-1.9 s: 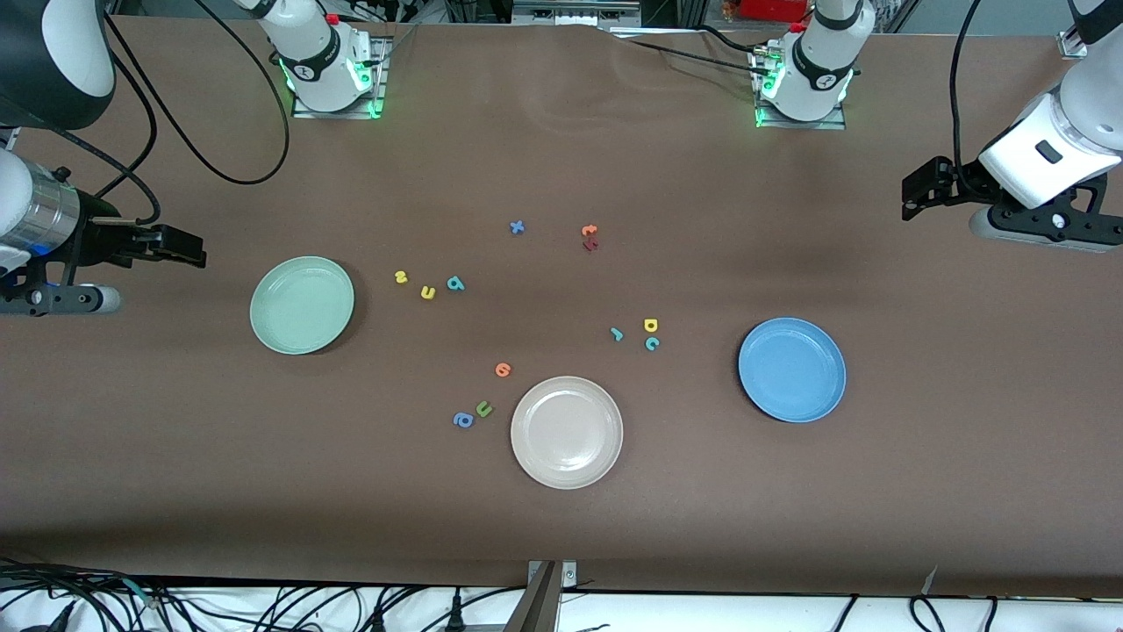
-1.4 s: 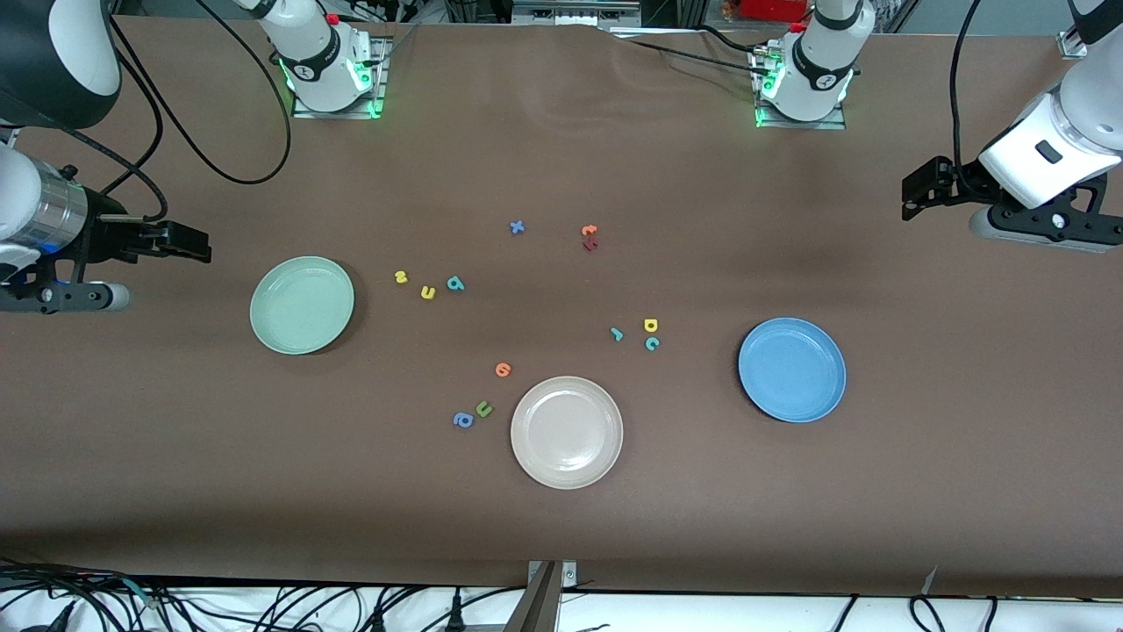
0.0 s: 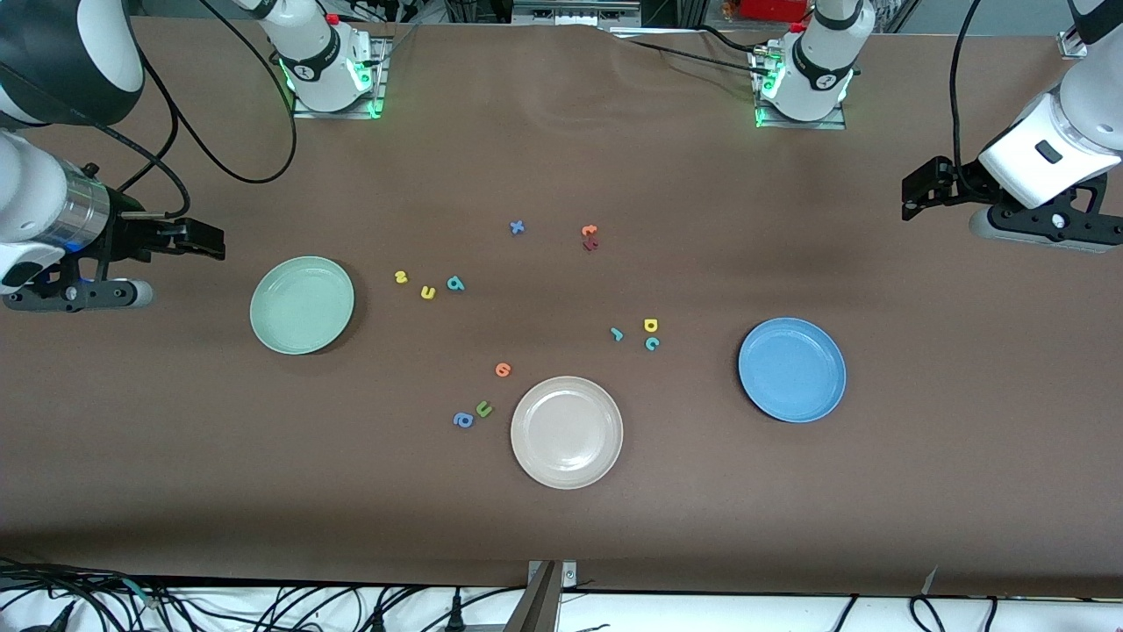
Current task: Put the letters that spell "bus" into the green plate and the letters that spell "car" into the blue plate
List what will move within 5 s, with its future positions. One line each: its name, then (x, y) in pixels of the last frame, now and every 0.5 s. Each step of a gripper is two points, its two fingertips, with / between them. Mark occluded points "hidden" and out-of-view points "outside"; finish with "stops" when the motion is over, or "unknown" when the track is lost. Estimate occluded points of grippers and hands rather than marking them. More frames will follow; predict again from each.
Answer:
robot's left gripper: (905, 212)/(975, 222) (905, 212)/(974, 222) (903, 212)/(972, 222) (902, 212)/(971, 222) (901, 212)/(971, 222) (900, 213)/(969, 223) (836, 241)/(894, 254) (706, 303)/(755, 323) (639, 319)/(680, 341) (629, 329)/(665, 349) (634, 334)/(663, 351)
robot's right gripper: (154, 256)/(221, 254) (154, 256)/(221, 253) (154, 256)/(221, 253) (154, 256)/(221, 253) (154, 256)/(221, 253) (154, 256)/(221, 253) (155, 255)/(222, 253) (213, 252)/(278, 254) (309, 279)/(364, 286) (351, 282)/(397, 286) (373, 272)/(411, 274)

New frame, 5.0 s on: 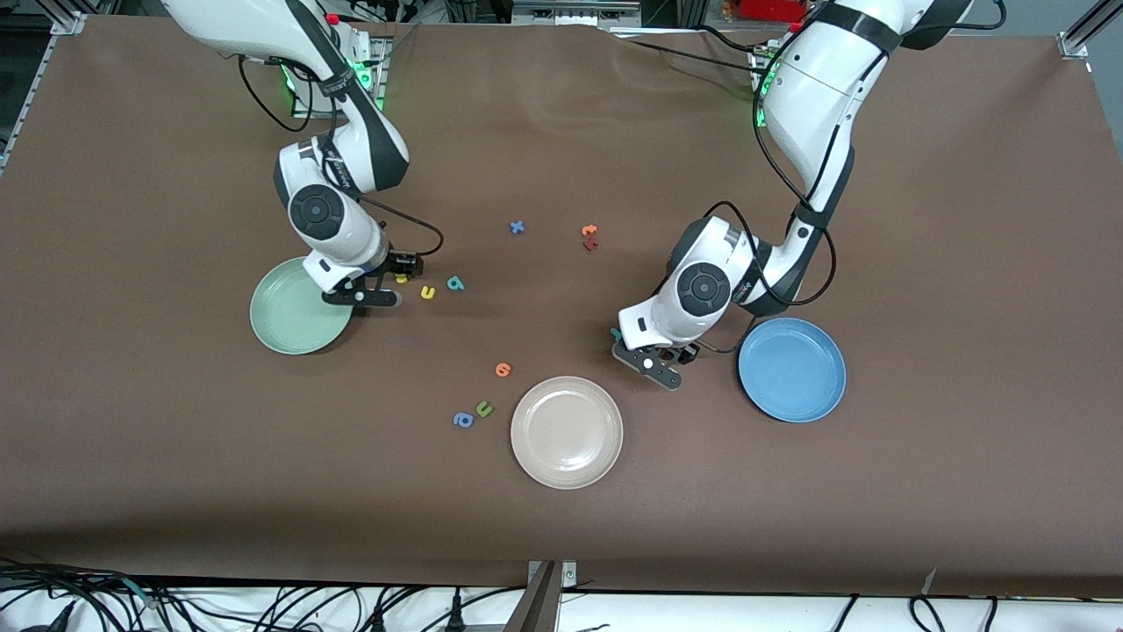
yellow letter s: (400, 276) (400, 276) (400, 276) (400, 276) (380, 277) (348, 279) (325, 281) hidden hidden hidden (286, 298)
robot's left gripper: (634, 334)/(662, 351) (634, 334)/(646, 341) (651, 336)/(662, 343) (718, 356)/(730, 362) (760, 361)/(782, 370) (684, 332)/(730, 348) (635, 318)/(677, 325) (634, 317)/(669, 323) (642, 319)/(656, 321) (669, 320)/(683, 322) (770, 340)/(784, 344)
robot's right gripper: (375, 272)/(412, 273) (387, 275)/(419, 274) (391, 275)/(417, 273) (392, 275)/(416, 274) (400, 276)/(410, 276) (381, 281)/(392, 281) (291, 283)/(303, 282) (273, 297)/(283, 295) (259, 299)/(298, 295) (320, 285)/(367, 287) (389, 280)/(433, 289)

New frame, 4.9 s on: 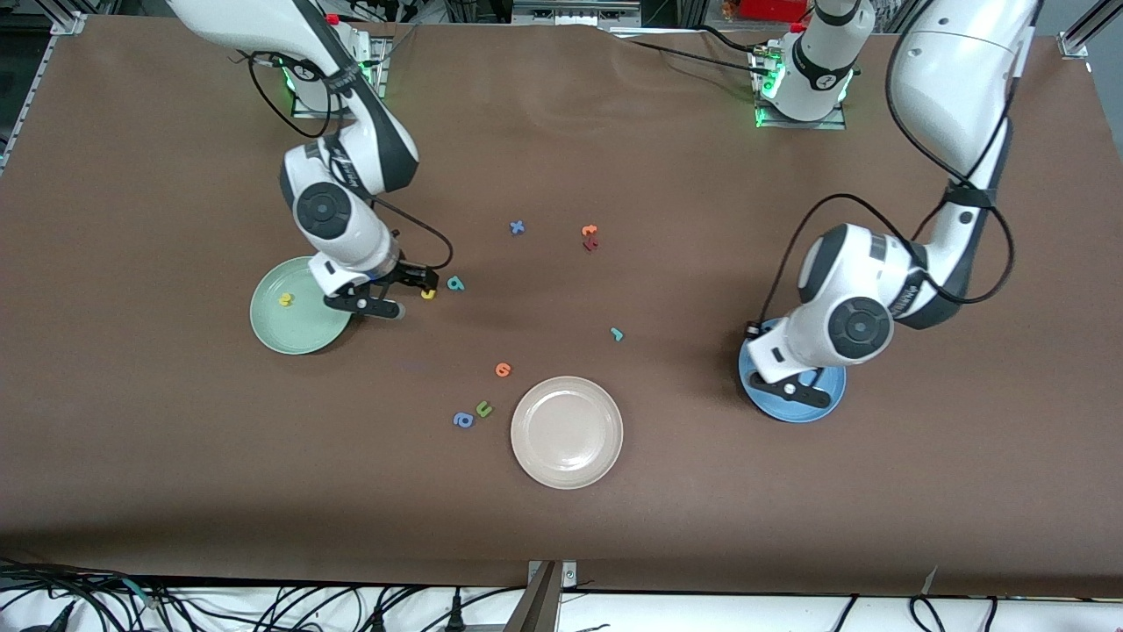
yellow letter u: (428, 291) hidden hidden hidden hidden hidden hidden hidden hidden hidden (307, 291)
teal letter r: (616, 334) (616, 334) (616, 334) (616, 334) hidden hidden hidden hidden hidden hidden (804, 391)
robot's left gripper: (762, 338)/(776, 342) (758, 335)/(795, 348) (682, 327)/(725, 351) (619, 331)/(661, 349) (600, 323)/(636, 333) (601, 324)/(628, 331) (612, 331)/(621, 333) (632, 345)/(640, 347) (732, 350)/(742, 353) (777, 356)/(805, 366) (787, 314)/(844, 330)
robot's right gripper: (383, 280)/(427, 288) (406, 284)/(446, 293) (411, 289)/(440, 297) (416, 291)/(440, 297) (422, 292)/(437, 296) (419, 292)/(431, 295) (326, 281)/(340, 283) (296, 288)/(309, 288) (291, 292)/(322, 292) (318, 277)/(365, 283) (409, 266)/(452, 280)

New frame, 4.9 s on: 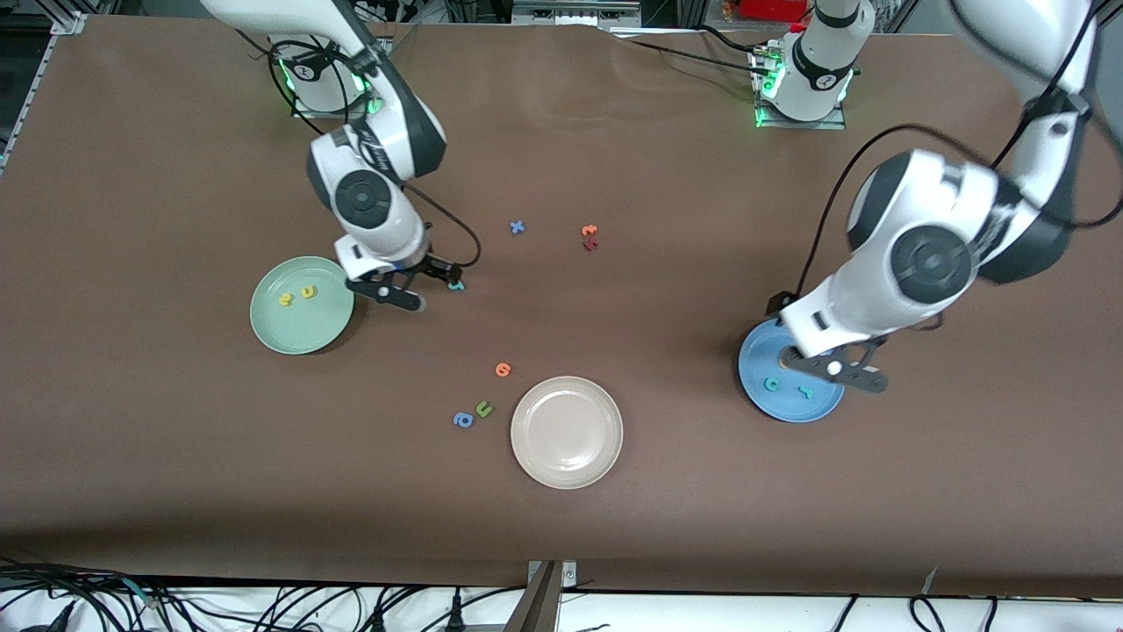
teal letter b: (454, 283) hidden hidden (454, 283) (454, 283) (450, 285) (433, 291) (379, 291) hidden hidden hidden
robot's left gripper: (779, 319)/(835, 336) (877, 276)/(942, 282) (889, 218)/(956, 224) (875, 208)/(944, 216) (886, 222)/(955, 230) stops
robot's right gripper: (401, 264)/(445, 279) (438, 273)/(480, 284) (442, 278)/(480, 281) (446, 280)/(476, 281) (450, 282)/(468, 283) (451, 282)/(464, 282) (432, 286)/(445, 287) (342, 283)/(356, 284) (310, 291)/(324, 291) (315, 293)/(329, 293) (292, 295)/(336, 293)

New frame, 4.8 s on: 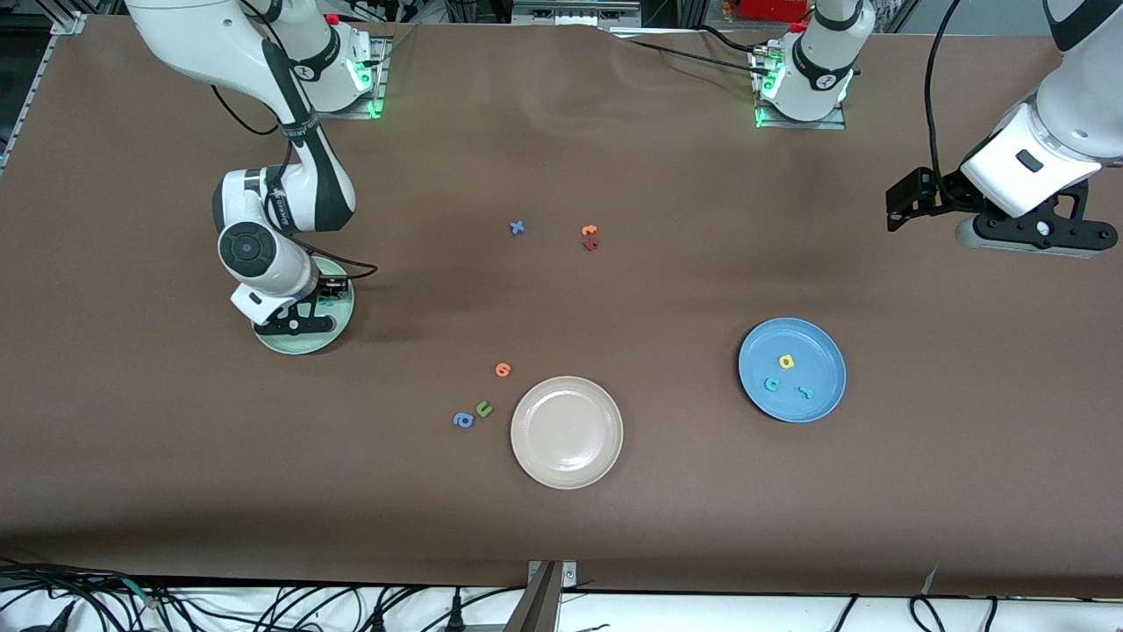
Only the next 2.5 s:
robot's right gripper: (306, 296)/(336, 295) (265, 276)/(318, 275) (196, 246)/(261, 248) (156, 244)/(224, 250) (142, 250)/(207, 253) (133, 248)/(202, 249)

